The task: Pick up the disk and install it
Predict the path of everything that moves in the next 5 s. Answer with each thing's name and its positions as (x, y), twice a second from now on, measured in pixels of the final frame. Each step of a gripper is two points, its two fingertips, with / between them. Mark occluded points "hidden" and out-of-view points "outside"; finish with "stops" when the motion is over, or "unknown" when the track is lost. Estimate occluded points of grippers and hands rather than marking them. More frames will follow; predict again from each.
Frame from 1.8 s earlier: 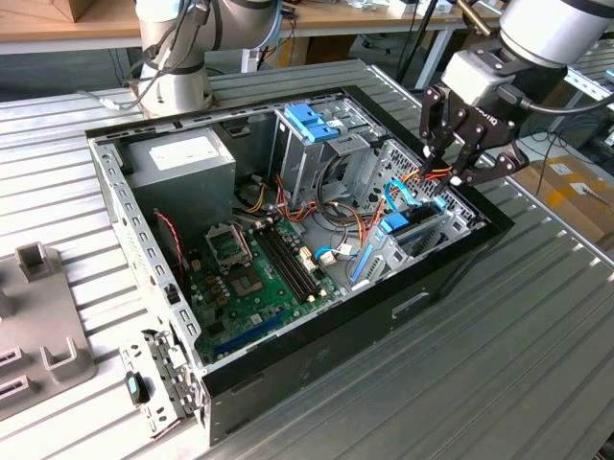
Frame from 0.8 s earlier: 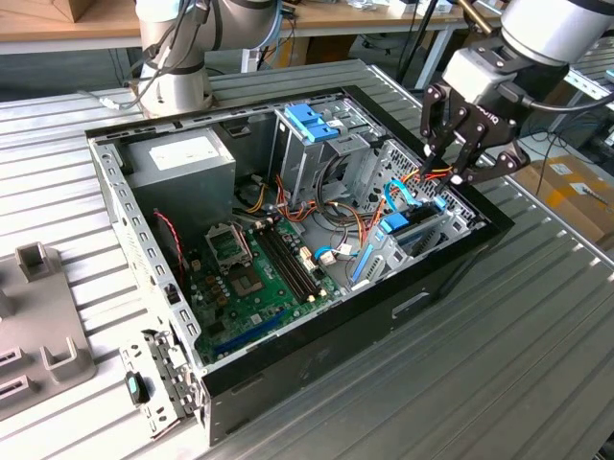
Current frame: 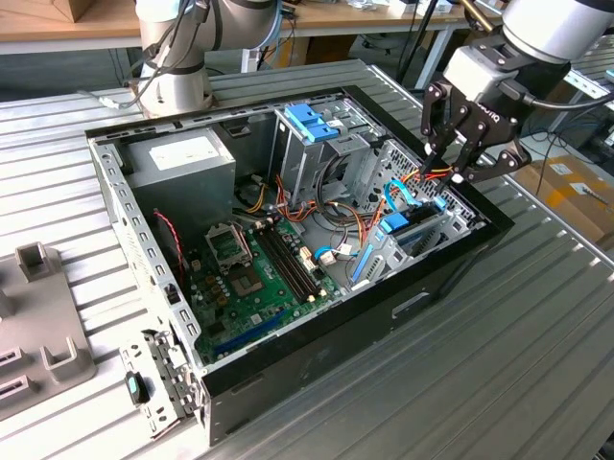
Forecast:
gripper: (430, 169)/(445, 185) (430, 169)/(445, 185) (430, 169)/(445, 184) (434, 168)/(448, 183) (436, 167)/(451, 182) (437, 166)/(452, 181) (437, 166)/(452, 181) (437, 166)/(452, 181) (439, 165)/(454, 180) (442, 164)/(457, 179) (447, 162)/(462, 177)

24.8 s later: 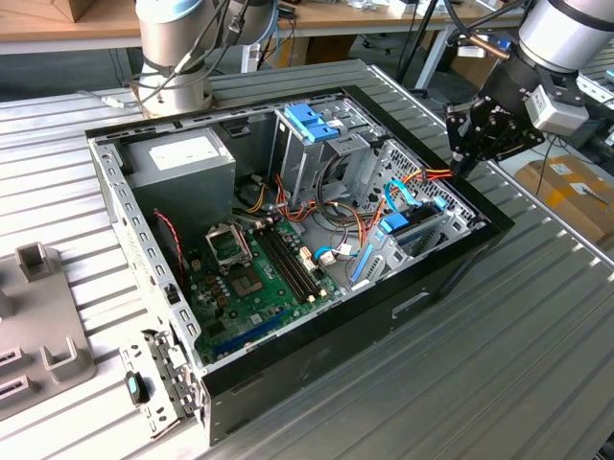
gripper: (456, 168)/(464, 169) (456, 168)/(464, 169) (456, 168)/(464, 169) (458, 168)/(462, 169) (458, 168)/(462, 169) (459, 166)/(463, 167) (458, 166)/(462, 167) (452, 168)/(456, 169) (449, 169)/(454, 170) stops

